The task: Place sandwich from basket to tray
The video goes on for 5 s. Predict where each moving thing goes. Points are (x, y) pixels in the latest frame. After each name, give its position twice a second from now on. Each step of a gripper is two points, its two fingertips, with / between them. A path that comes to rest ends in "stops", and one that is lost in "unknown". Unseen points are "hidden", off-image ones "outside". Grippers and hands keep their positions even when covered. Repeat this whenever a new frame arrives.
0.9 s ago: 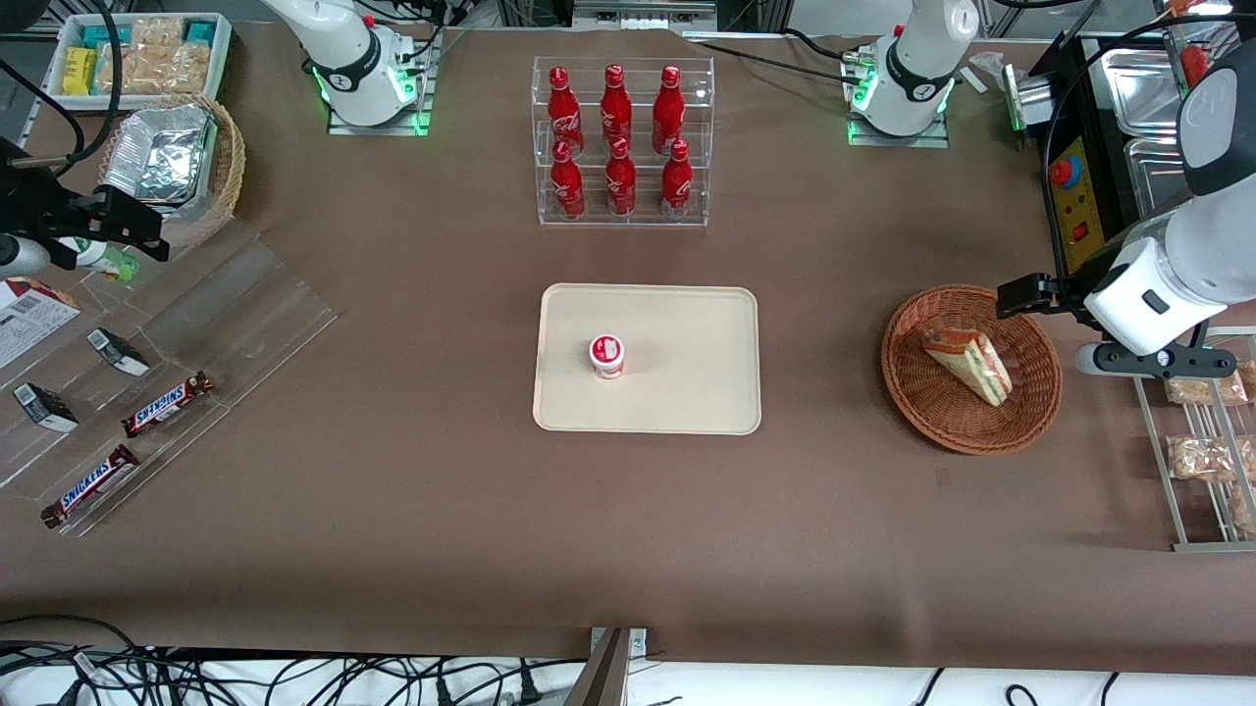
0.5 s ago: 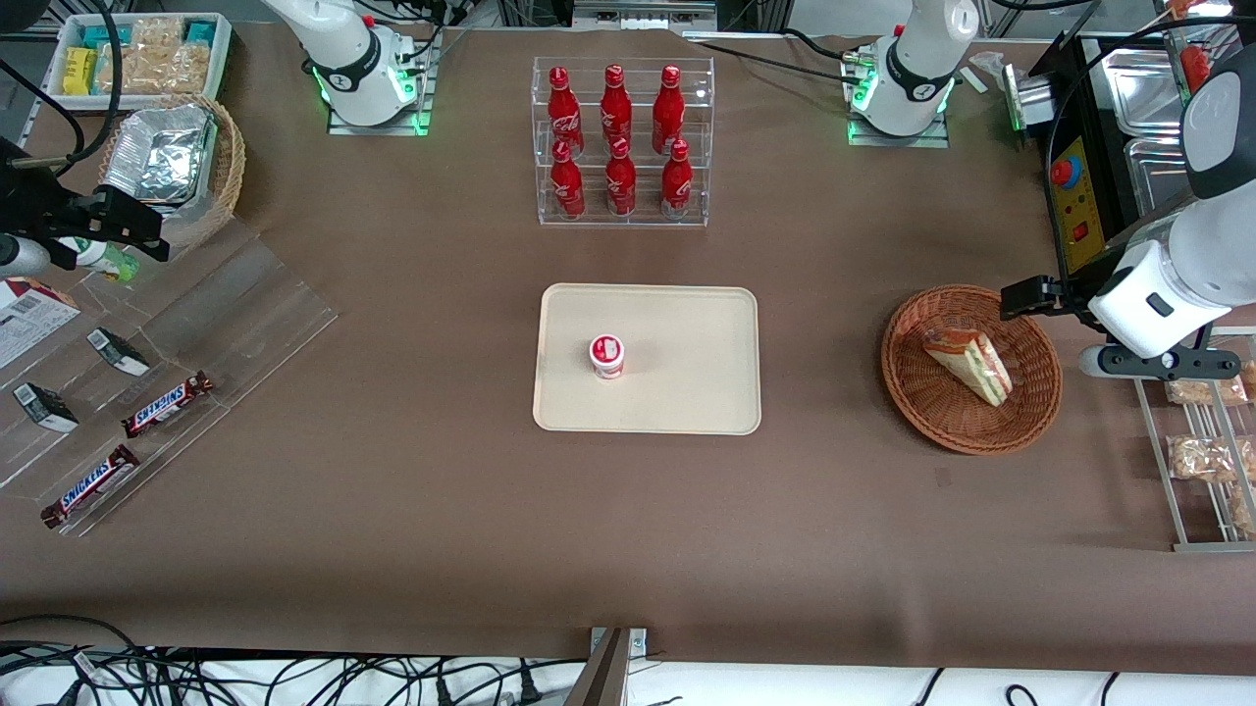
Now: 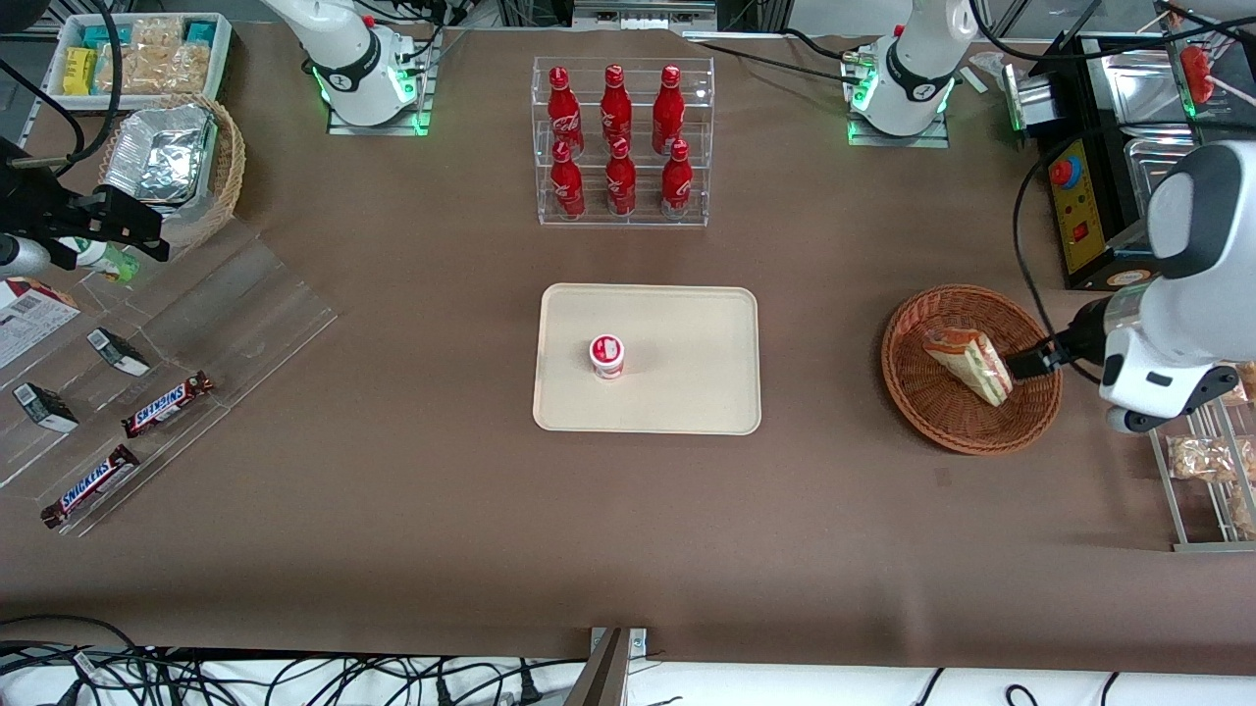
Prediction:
wrapped triangular sandwich: (970, 365) (970, 365) (970, 365) (972, 364) (973, 363) (883, 349) (788, 335) (728, 336) (710, 344) stops
gripper: (1012, 361)/(1071, 331) (971, 373)/(1015, 338) (965, 367)/(1002, 329) (958, 358)/(982, 331) (967, 344)/(977, 333) (911, 319)/(926, 310) (783, 297)/(799, 293) (707, 299)/(723, 297) (702, 317)/(718, 316) (688, 327)/(719, 323) (743, 362)/(801, 343)

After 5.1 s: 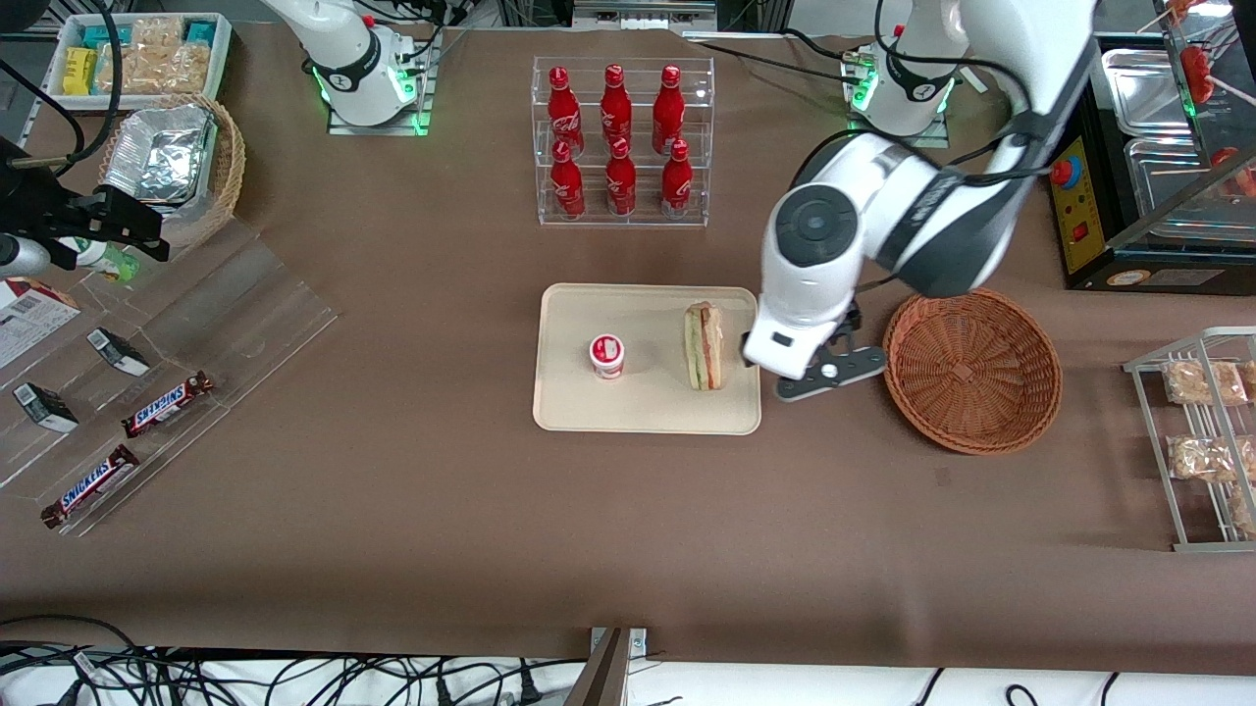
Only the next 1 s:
gripper: (766, 361)/(827, 340) (860, 350)/(930, 342) (955, 358)/(1026, 356)

